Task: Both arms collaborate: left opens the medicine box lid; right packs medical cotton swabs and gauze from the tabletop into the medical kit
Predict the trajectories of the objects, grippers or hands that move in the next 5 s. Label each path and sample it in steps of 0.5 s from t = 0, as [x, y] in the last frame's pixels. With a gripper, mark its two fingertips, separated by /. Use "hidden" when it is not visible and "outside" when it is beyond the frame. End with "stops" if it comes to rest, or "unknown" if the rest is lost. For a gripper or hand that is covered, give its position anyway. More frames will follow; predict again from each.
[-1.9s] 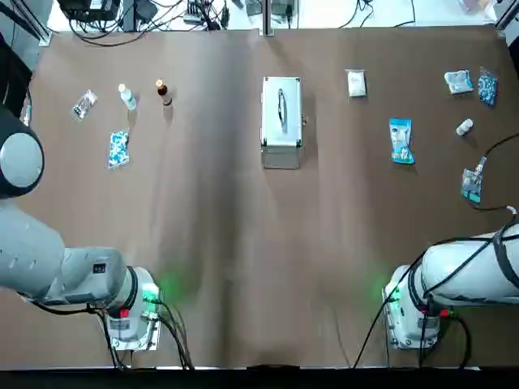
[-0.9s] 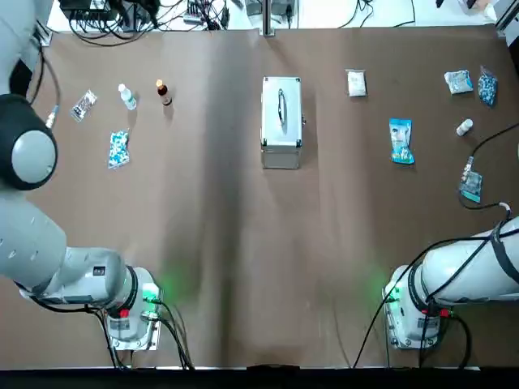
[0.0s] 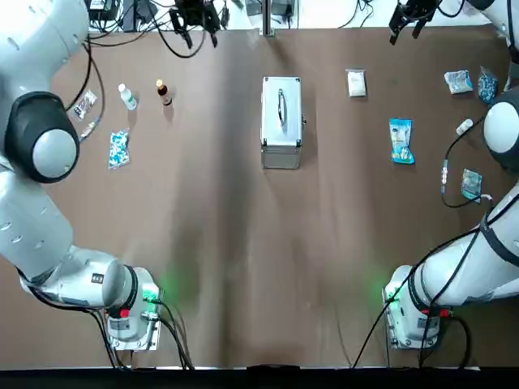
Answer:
left gripper: [191, 49]/[216, 46] [231, 67]/[256, 63] [259, 88]/[284, 83] [264, 93]/[286, 90] [268, 98]/[287, 96] [272, 101]/[287, 99] [275, 101]/[283, 100] stops
right gripper: [392, 44]/[414, 37] [379, 54]/[392, 47] [375, 62]/[379, 56] [361, 80]/[360, 68] [346, 98]/[342, 81] [328, 112]/[322, 93] [313, 122]/[309, 100] [307, 127]/[303, 105] [307, 135]/[303, 113] [305, 134]/[302, 116] [303, 127]/[302, 122]

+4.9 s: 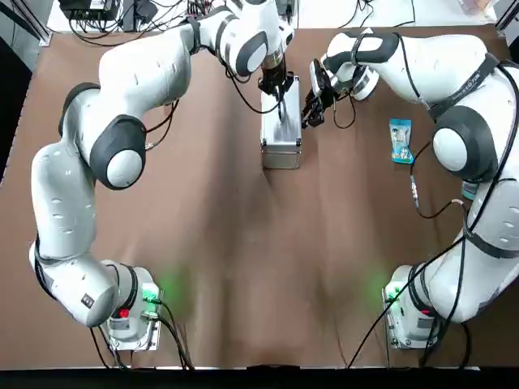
silver medicine box lid: [281, 111] [279, 108] [278, 105] [274, 102] [267, 100] [264, 99] [261, 98] [256, 98] [252, 99] stops
left gripper: [278, 100]/[281, 100] [275, 97]/[278, 97] [271, 94]/[274, 93] [265, 91]/[268, 91] [256, 90]/[259, 89] [253, 91]/[256, 90] [249, 91]/[253, 91] [232, 77]/[244, 76] [213, 60]/[235, 59] [182, 27]/[209, 28] outside
right gripper: [303, 127]/[302, 122] [303, 126]/[302, 121] [303, 125]/[302, 121] [303, 125]/[302, 121] [303, 125]/[302, 121] [303, 125]/[302, 121] [303, 125]/[302, 121] [303, 125]/[302, 121] [303, 125]/[302, 121] [304, 127]/[303, 119] [314, 122]/[310, 108]

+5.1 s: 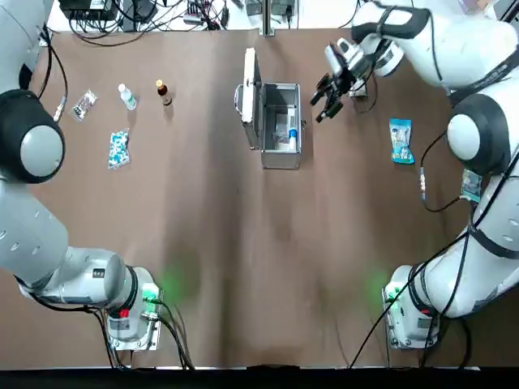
right gripper: [318, 121]/[312, 104] [363, 83]/[355, 66] [400, 39]/[401, 23] [419, 25]/[420, 16] [427, 17]/[442, 14] [425, 37]/[446, 37] [419, 69]/[439, 73] [407, 106]/[427, 111] [399, 131]/[417, 135] [396, 136]/[413, 139] [393, 141]/[408, 142]

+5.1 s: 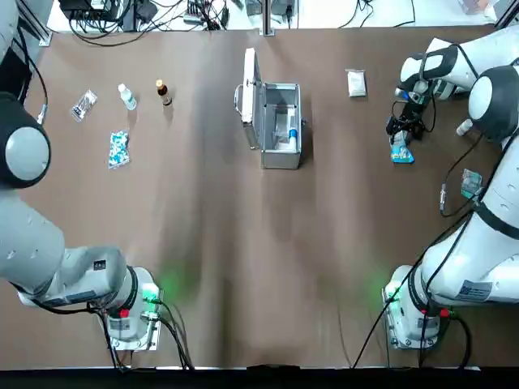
blue cotton swab packet: [401, 141] [394, 136] [376, 113] [332, 82] [290, 87] [278, 104] [279, 126] stops
right gripper: [392, 142]/[407, 143] [391, 138]/[398, 139] [374, 113]/[380, 115] [330, 81]/[336, 82] [289, 85]/[294, 87] [276, 102]/[282, 103] [277, 107]/[291, 110] [301, 96]/[318, 99] [329, 84]/[347, 88] [357, 73]/[376, 76] [351, 83]/[369, 85]

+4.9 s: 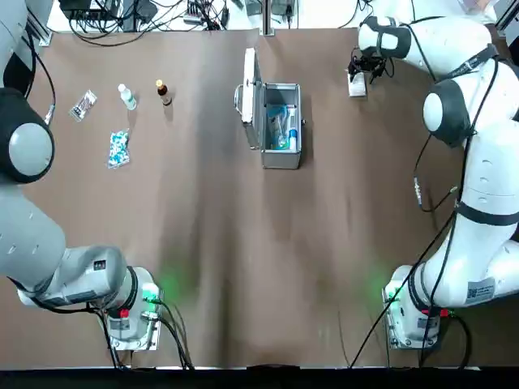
white gauze packet: [356, 83] [356, 83] [355, 83] [349, 81] [332, 75] [315, 70] [288, 99] [281, 127] [277, 129] stops
right gripper: [351, 82]/[370, 84] [348, 87]/[366, 88] [350, 87]/[362, 88] [344, 84]/[356, 85] [327, 77]/[340, 79] [309, 69]/[322, 72] [282, 94]/[296, 97] [274, 112]/[293, 115] [282, 97]/[304, 102] [325, 48]/[347, 59] [377, 26]/[400, 35]

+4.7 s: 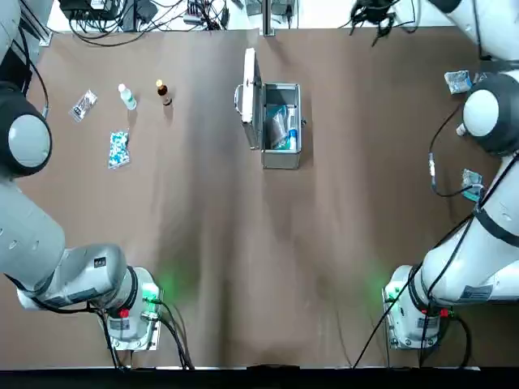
right gripper: [350, 35]/[372, 45] [400, 18]/[425, 26] [412, 11]/[438, 18] [420, 5]/[448, 10] [426, 7]/[456, 11] [428, 17]/[458, 17] [430, 18]/[460, 18] stops

